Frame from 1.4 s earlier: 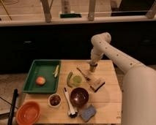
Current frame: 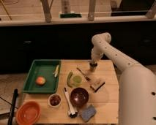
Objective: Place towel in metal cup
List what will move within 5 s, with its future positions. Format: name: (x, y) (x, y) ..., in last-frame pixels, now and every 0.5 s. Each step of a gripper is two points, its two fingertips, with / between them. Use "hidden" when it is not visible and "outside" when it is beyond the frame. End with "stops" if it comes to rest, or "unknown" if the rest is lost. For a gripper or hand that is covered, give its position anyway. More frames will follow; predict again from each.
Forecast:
robot's right gripper: (96, 66)/(92, 61) (99, 68)/(90, 58) stops

